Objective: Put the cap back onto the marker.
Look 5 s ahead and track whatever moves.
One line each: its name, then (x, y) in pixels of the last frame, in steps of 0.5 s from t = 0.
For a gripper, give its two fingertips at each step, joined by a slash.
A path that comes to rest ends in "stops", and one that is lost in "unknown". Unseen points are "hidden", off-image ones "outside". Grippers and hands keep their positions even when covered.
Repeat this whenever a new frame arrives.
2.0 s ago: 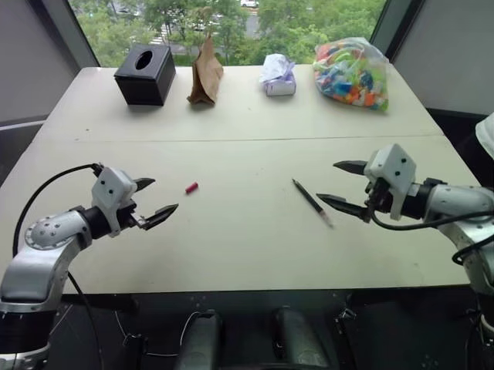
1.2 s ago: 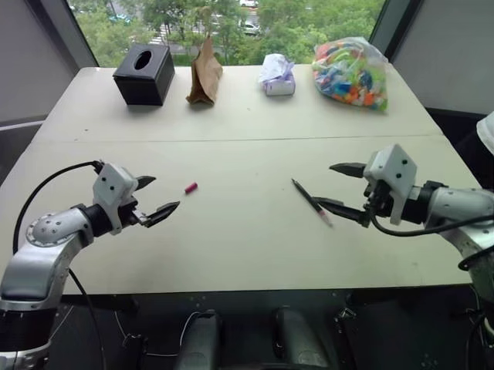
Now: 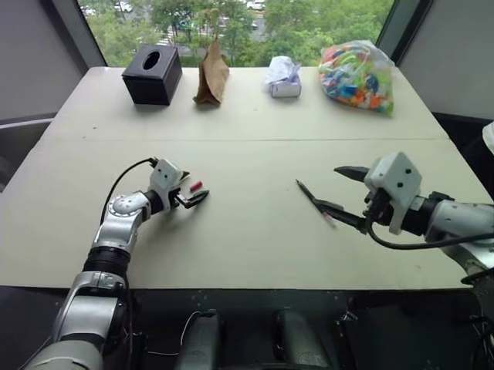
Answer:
red marker cap: (196, 186) (193, 185) (202, 177) (208, 177) (206, 181) (205, 183) (209, 188) (215, 196) (222, 203) (222, 200) (224, 197)
black marker: (316, 203) (312, 203) (312, 203) (312, 203) (312, 203) (312, 203) (309, 197) (304, 188) (294, 187) (289, 188) (283, 193)
left gripper: (191, 173)/(209, 191) (198, 182)/(202, 186) (208, 173)/(211, 177) (215, 173)/(219, 178) (213, 177)/(217, 183) (212, 179)/(215, 184) (217, 184)/(219, 190) (223, 192)/(225, 199) (230, 199)/(231, 206) (229, 197)/(230, 203) (232, 193)/(232, 200)
right gripper: (333, 170)/(313, 200) (337, 164)/(316, 194) (334, 176)/(309, 192) (326, 181)/(302, 192) (322, 191)/(301, 198) (319, 197)/(298, 203) (312, 194)/(298, 198) (304, 185)/(297, 190) (292, 183)/(289, 190) (286, 184)/(285, 192) (281, 189)/(280, 196)

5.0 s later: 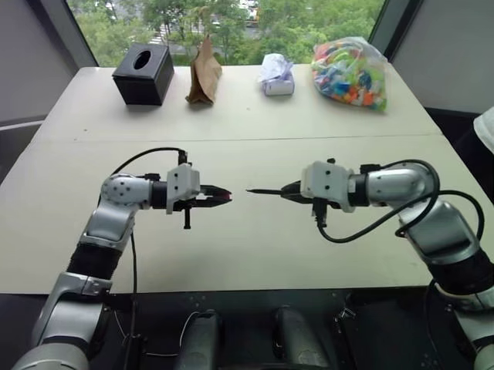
red marker cap: (224, 197) (227, 197) (230, 198) (232, 199) (230, 200) (231, 201) (231, 201) (234, 202) (237, 204) (232, 202) (229, 200)
black marker: (283, 193) (279, 194) (274, 196) (272, 197) (273, 197) (274, 198) (276, 200) (274, 202) (269, 203) (262, 200) (259, 197)
left gripper: (232, 193)/(232, 200) (234, 193)/(235, 201) (237, 194)/(238, 202) (239, 195)/(240, 203) (237, 197)/(239, 205) (238, 197)/(239, 205) (239, 198)/(239, 206) (242, 199)/(243, 206) (245, 201)/(245, 208) (239, 199)/(239, 206) (235, 196)/(236, 203)
right gripper: (281, 189)/(280, 196) (277, 190)/(276, 198) (273, 192)/(271, 200) (270, 193)/(270, 201) (272, 194)/(271, 201) (273, 195)/(272, 202) (275, 196)/(274, 204) (273, 198)/(273, 206) (269, 200)/(269, 207) (262, 197)/(262, 203) (259, 193)/(259, 201)

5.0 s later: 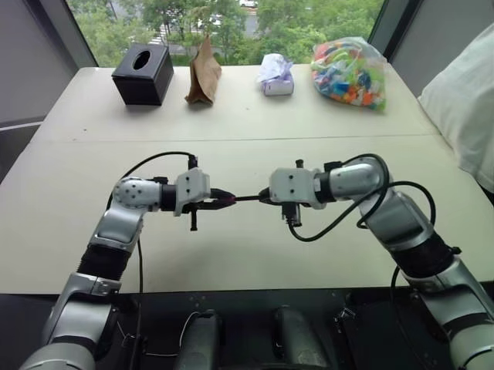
red marker cap: (229, 200) (230, 199) (230, 198) (230, 199) (224, 206) (220, 210) (226, 210) (261, 175) (360, 143) (384, 177) (379, 184)
black marker: (259, 197) (259, 197) (260, 197) (260, 198) (254, 203) (249, 207) (256, 206) (289, 183) (377, 167) (395, 200) (387, 209)
left gripper: (235, 196)/(236, 203) (237, 196)/(237, 202) (238, 195)/(238, 202) (239, 194)/(240, 204) (244, 189)/(245, 214) (247, 186)/(249, 220) (239, 179)/(245, 215) (219, 169)/(234, 200) (219, 168)/(238, 195) (220, 169)/(239, 193) (224, 173)/(242, 198)
right gripper: (259, 193)/(259, 201) (259, 193)/(259, 201) (260, 193)/(260, 200) (260, 194)/(260, 201) (253, 199)/(254, 206) (249, 203)/(249, 210) (255, 203)/(256, 210) (289, 180)/(286, 186) (380, 163)/(374, 166) (397, 195)/(391, 197) (398, 203)/(376, 206)

